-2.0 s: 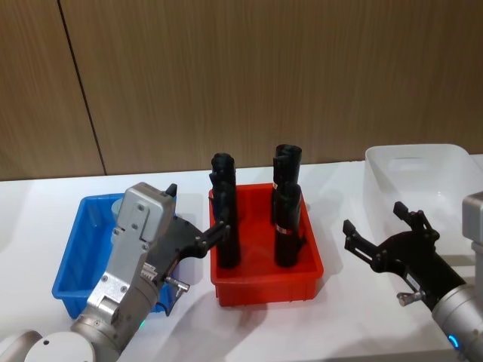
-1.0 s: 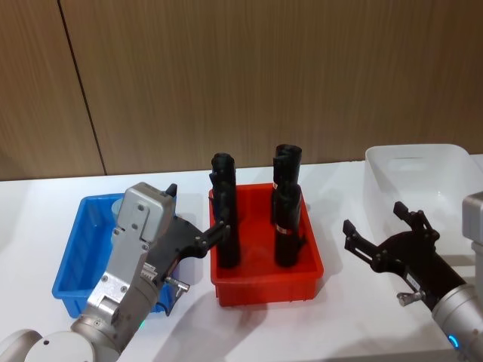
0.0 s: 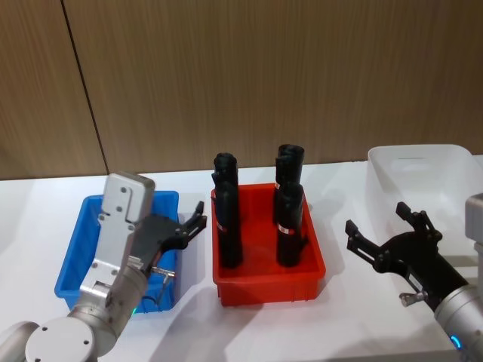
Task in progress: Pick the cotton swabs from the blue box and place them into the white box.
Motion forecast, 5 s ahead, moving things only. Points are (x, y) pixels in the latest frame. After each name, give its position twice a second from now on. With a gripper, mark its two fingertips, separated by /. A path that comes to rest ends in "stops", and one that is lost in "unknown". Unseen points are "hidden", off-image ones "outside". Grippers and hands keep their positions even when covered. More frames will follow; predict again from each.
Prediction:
cotton swab jar with blue lid: hidden (129, 253) (129, 253) (129, 253) (129, 253) (131, 252) (133, 252) (134, 248) (142, 219) (176, 195) (228, 175)
left gripper: (146, 185)/(201, 204) (116, 200)/(170, 210) (95, 216)/(145, 219) (89, 225)/(137, 225) (95, 228)/(140, 230) (104, 230)/(145, 233) (113, 232)/(149, 236) (115, 228)/(149, 234) (124, 197)/(158, 206) (159, 171)/(192, 184) (212, 149)/(244, 164)

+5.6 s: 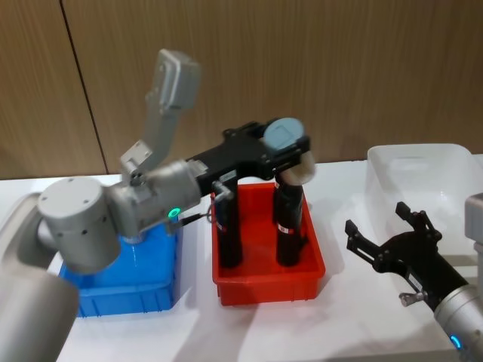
cotton swab jar with blue lid: (291, 151) (322, 145) (329, 143) (332, 143) (333, 143) stops
left gripper: (275, 122)/(306, 141) (308, 115)/(338, 134) (315, 113)/(346, 132) (318, 112)/(349, 131) stops
right gripper: (349, 223)/(400, 205) (349, 223)/(400, 205) (347, 223)/(398, 205) (345, 218)/(395, 198) (340, 208)/(390, 183) (334, 198)/(383, 170) (333, 189)/(382, 162) (328, 183)/(376, 155) (321, 182)/(367, 153) (319, 179)/(363, 153) (322, 173)/(363, 151)

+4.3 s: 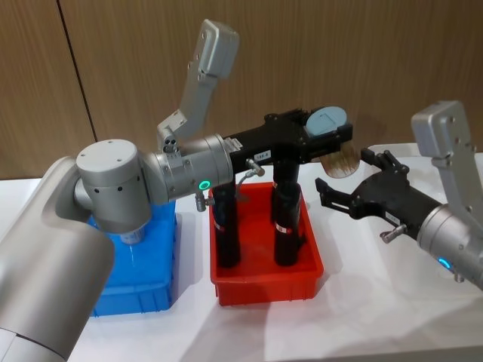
cotton swab jar with blue lid: (334, 143) (335, 141) (336, 140) (338, 137) (337, 137) (347, 146) (377, 155) (423, 165) (444, 190) (452, 212) (451, 221)
right gripper: (318, 182)/(364, 153) (321, 176)/(363, 152) (323, 170)/(362, 151) (325, 165)/(362, 149) (325, 164)/(362, 148) (332, 172)/(369, 157) (360, 179)/(398, 168) (407, 186)/(442, 179) (434, 200)/(470, 192) (438, 205)/(479, 195) (438, 207)/(481, 196)

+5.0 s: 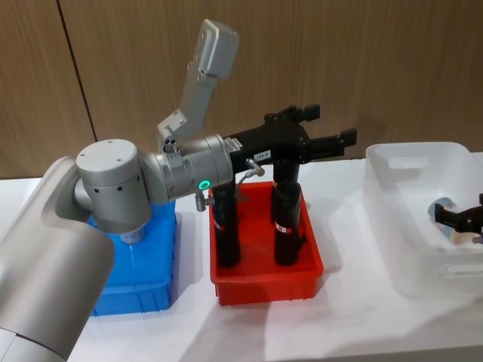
left gripper: (317, 111)/(354, 136) (317, 111)/(354, 136) (317, 111)/(354, 136) (318, 111)/(355, 136) (319, 111)/(356, 136) (307, 118)/(345, 144) (276, 136)/(315, 166) (246, 152)/(286, 185) (221, 165)/(265, 195) (196, 177)/(244, 205) (175, 186)/(227, 213)
right gripper: (438, 207)/(481, 196) (438, 207)/(481, 197) (438, 206)/(481, 195) (438, 197)/(481, 186) (438, 187)/(481, 176) (428, 186)/(474, 174) (402, 197)/(450, 183) (380, 206)/(429, 191) (369, 212)/(419, 196) (358, 218)/(408, 201) (348, 223)/(399, 205)

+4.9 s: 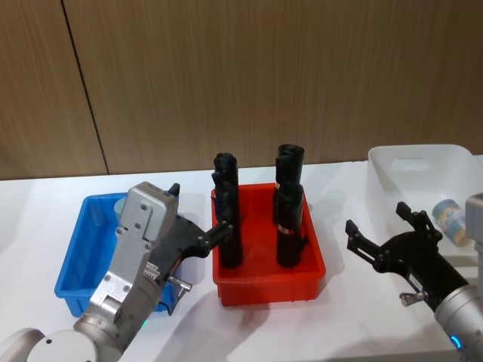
right gripper: (349, 223)/(400, 205) (344, 221)/(395, 203) (332, 213)/(379, 194) (315, 207)/(358, 187) (299, 204)/(339, 181) (286, 205)/(325, 179) (278, 211)/(313, 185) (274, 213)/(307, 187) (274, 210)/(307, 185) (273, 208)/(306, 183) (276, 208)/(301, 186)

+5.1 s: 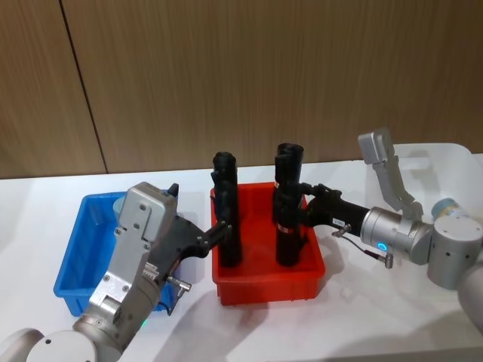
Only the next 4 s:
black garbage bag roll: (288, 225) (289, 220) (293, 205) (308, 172) (351, 140) (399, 134) (420, 162) (441, 191) (457, 213)
right gripper: (277, 208)/(300, 187) (279, 204)/(299, 186) (285, 189)/(303, 172) (303, 154)/(323, 138) (345, 126)/(368, 110) (394, 118)/(419, 105) (416, 133)/(442, 123) (438, 149)/(465, 141) (456, 161)/(481, 155)

